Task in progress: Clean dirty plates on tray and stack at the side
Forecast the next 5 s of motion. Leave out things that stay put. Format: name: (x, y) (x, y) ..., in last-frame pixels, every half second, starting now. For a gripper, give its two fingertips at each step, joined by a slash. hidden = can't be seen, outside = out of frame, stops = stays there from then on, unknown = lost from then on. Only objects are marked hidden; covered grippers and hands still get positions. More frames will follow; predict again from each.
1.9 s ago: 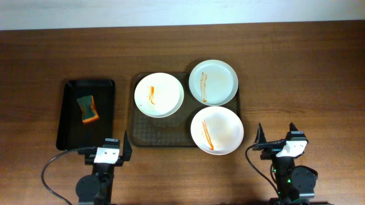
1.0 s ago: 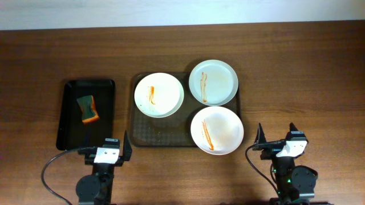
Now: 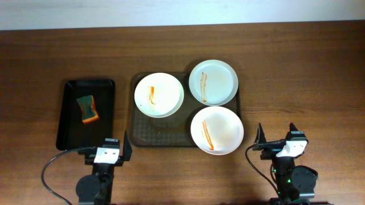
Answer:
white plate: (159, 95) (159, 95) (159, 95) (159, 95) (159, 95) (159, 95) (159, 95) (159, 95) (159, 95) (158, 103) (157, 107)
robot's left gripper: (92, 128)/(124, 131) (92, 128)/(124, 131) (92, 128)/(124, 131) (92, 128)/(124, 131) (92, 128)/(124, 131) (92, 128)/(124, 131) (89, 125)/(123, 131) (109, 88)/(136, 95) (83, 94)/(111, 92) (83, 94)/(111, 91) (76, 105)/(101, 101)
robot's right gripper: (260, 124)/(289, 124) (260, 124)/(289, 124) (260, 124)/(289, 124) (260, 124)/(289, 124) (260, 124)/(289, 124) (260, 124)/(289, 124) (252, 124)/(281, 116) (222, 79)/(244, 76) (174, 89)/(188, 88) (180, 102)/(180, 102) (179, 106)/(179, 106)

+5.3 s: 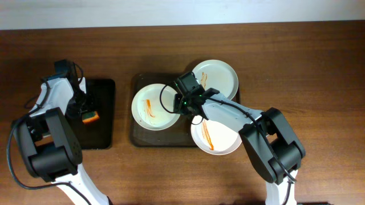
green and orange sponge: (88, 110) (122, 93) (150, 100) (158, 102) (150, 115) (143, 110) (142, 93) (108, 82) (92, 82) (97, 80) (107, 79)
white plate: (156, 107) (156, 106) (157, 105) (159, 103) (156, 110) (157, 107) (158, 104) (160, 103) (163, 98) (159, 102) (157, 112)
robot's left gripper: (83, 114)/(97, 110) (119, 95)/(119, 95) (150, 109)/(150, 109) (155, 94)/(155, 94) (161, 111)/(161, 111) (145, 117)/(145, 117) (146, 81)/(146, 81) (119, 80)/(119, 80) (94, 80)/(94, 80) (98, 78)/(98, 78) (109, 76)/(109, 76)
robot's right gripper: (179, 106)/(179, 106) (180, 106)/(180, 106) (180, 106)/(180, 106) (182, 104)/(182, 104) (180, 106)/(180, 106) (179, 106)/(179, 106) (180, 105)/(181, 105) (183, 109)/(183, 109) (182, 88)/(182, 88) (185, 93)/(185, 93) (178, 104)/(184, 103)

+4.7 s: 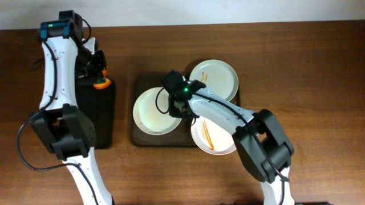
green and orange sponge: (101, 79) (111, 79) (119, 74) (128, 69) (136, 65) (130, 68) (124, 71) (120, 74) stops
white plate: (158, 111) (156, 113) (158, 110) (160, 106) (163, 102) (184, 95) (206, 87) (231, 86) (268, 106) stops
pinkish white plate: (217, 130) (217, 130) (217, 130) (217, 130) (217, 130) (217, 130) (217, 130) (217, 130) (217, 130) (217, 130) (184, 124)
robot's left gripper: (103, 77)/(103, 77) (113, 76)/(113, 76) (159, 108)/(159, 108) (143, 106)/(143, 106) (131, 60)/(131, 60) (113, 77)/(113, 77) (121, 74)/(121, 74) stops
robot's right gripper: (180, 111)/(183, 111) (180, 111)/(180, 111) (187, 108)/(188, 108) (185, 107)/(185, 107) (186, 107)/(186, 107) (192, 98)/(192, 98) (185, 86)/(185, 86) (281, 90)/(281, 90) (282, 116)/(291, 122) (237, 135)/(246, 137) (207, 132)/(207, 132)

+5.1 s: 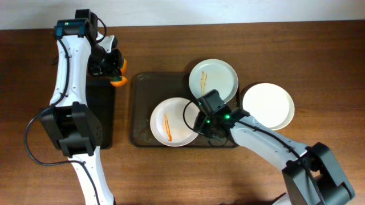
green and orange sponge: (120, 74) (125, 74) (147, 93) (158, 120) (165, 95) (167, 115) (163, 104) (156, 111) (162, 123) (162, 117) (145, 85)
pinkish white plate: (176, 122) (172, 119) (169, 109) (168, 111) (169, 106) (167, 112) (168, 110) (166, 112) (166, 113) (167, 110) (166, 108)
robot's left gripper: (121, 74)/(121, 74) (126, 74)/(126, 74) (148, 92)/(148, 92) (161, 121)/(161, 121) (164, 91)/(164, 91) (170, 124)/(170, 124) (165, 101)/(165, 101) (153, 118)/(153, 118) (170, 119)/(170, 119) (165, 120)/(165, 120) (145, 74)/(145, 74)
robot's right gripper: (200, 128)/(200, 128) (192, 113)/(199, 115) (190, 118)/(190, 118) (189, 118)/(189, 118) (189, 116)/(189, 116) (189, 118)/(189, 118) (188, 117)/(188, 117) (188, 118)/(188, 118) (188, 118)/(188, 118) (188, 117)/(188, 117) (185, 112)/(189, 114)

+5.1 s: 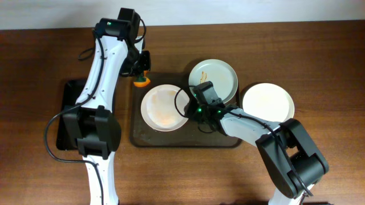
green and orange sponge: (141, 78) (140, 76) (138, 77) (137, 77) (136, 77) (136, 77) (143, 82) (150, 88) (157, 93) (166, 98) (150, 107)
pinkish white plate: (166, 108) (183, 110) (187, 112) (212, 112) (269, 106) stops
pale blue plate: (213, 83) (213, 83) (213, 83) (213, 83) (213, 83) (202, 93) (191, 96) (180, 98) (169, 101) (171, 100) (167, 106)
robot's left gripper: (143, 74)/(143, 74) (141, 72)/(141, 72) (140, 72)/(140, 72) (138, 72)/(138, 72) (137, 72)/(137, 72) (137, 72)/(137, 72) (137, 72)/(137, 72) (138, 74)/(138, 74) (158, 93)/(158, 93) (167, 114)/(167, 114) (155, 118)/(155, 118)
robot's right gripper: (185, 107)/(191, 110) (205, 110)/(205, 110) (220, 98)/(220, 98) (250, 106)/(250, 106) (268, 102)/(279, 108) (223, 104)/(224, 104) (203, 97)/(211, 93) (200, 113)/(200, 113) (192, 106)/(192, 106) (192, 106)/(192, 106) (189, 107)/(189, 107)

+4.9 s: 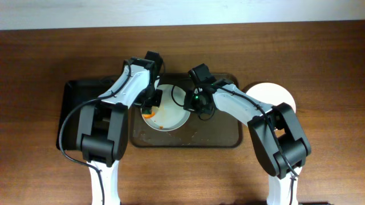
green and orange sponge: (149, 110) (153, 97) (161, 79) (153, 79) (152, 79) (152, 79) (152, 77) (153, 67) (154, 58) (149, 85) (147, 93)
pale blue plate: (166, 108) (169, 100) (165, 102) (192, 105) (191, 103) (176, 116) (175, 114) (175, 106) (175, 97) (186, 109) (231, 78)
robot's left gripper: (149, 109)/(149, 109) (154, 94)/(154, 94) (164, 81)/(164, 81) (154, 78)/(154, 78) (154, 79)/(154, 79) (154, 79)/(154, 79) (153, 79)/(153, 79) (160, 96)/(160, 96) (160, 68)/(160, 68) (148, 89)/(148, 89) (148, 88)/(148, 88)
robot's right gripper: (189, 107)/(189, 107) (191, 106)/(191, 106) (187, 103)/(189, 103) (215, 104)/(215, 104) (208, 99)/(209, 99) (186, 98)/(200, 96) (185, 103)/(186, 103) (196, 106)/(196, 106) (196, 104)/(196, 104) (197, 118)/(197, 118) (276, 88)/(276, 88)

